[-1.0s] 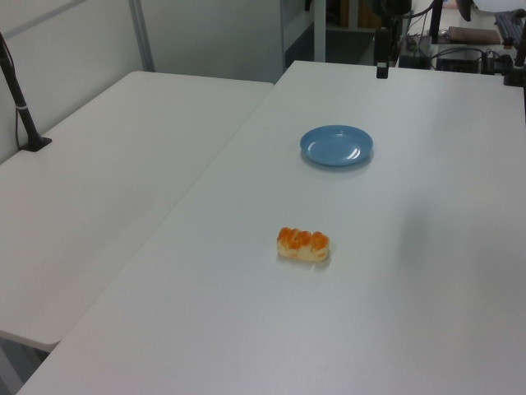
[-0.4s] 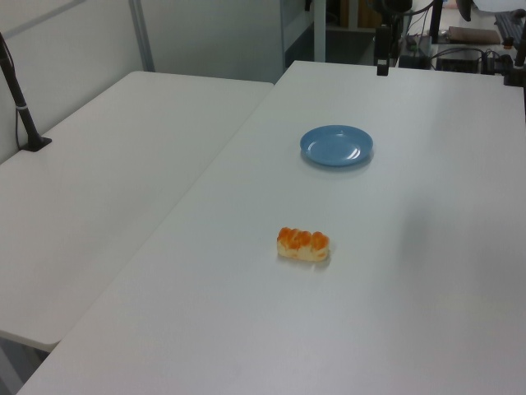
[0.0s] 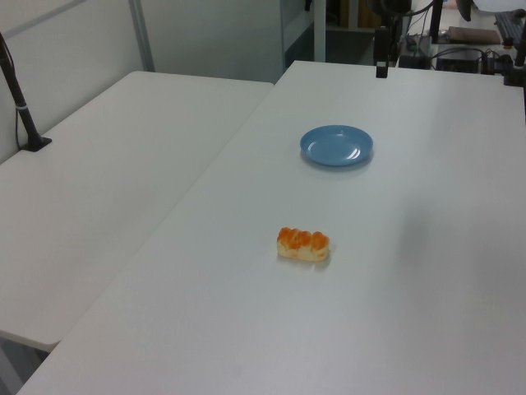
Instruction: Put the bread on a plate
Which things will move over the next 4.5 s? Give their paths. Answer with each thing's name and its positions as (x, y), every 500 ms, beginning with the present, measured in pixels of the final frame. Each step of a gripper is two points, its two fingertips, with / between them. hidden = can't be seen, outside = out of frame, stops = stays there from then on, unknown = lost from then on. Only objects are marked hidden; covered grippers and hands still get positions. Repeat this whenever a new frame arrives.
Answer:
orange-topped bread roll: (303, 245) (303, 245) (303, 245) (303, 245) (303, 246) (303, 207) (320, 156) (335, 138) (333, 143) (333, 143)
gripper: (391, 62)/(382, 78) (363, 97)/(353, 113) (330, 175)/(321, 197) (316, 221)/(307, 245) (308, 237)/(300, 260) (301, 216)/(296, 232) (330, 142)/(328, 154) (336, 138)/(333, 150) (337, 115)/(331, 132) (351, 82)/(341, 98)

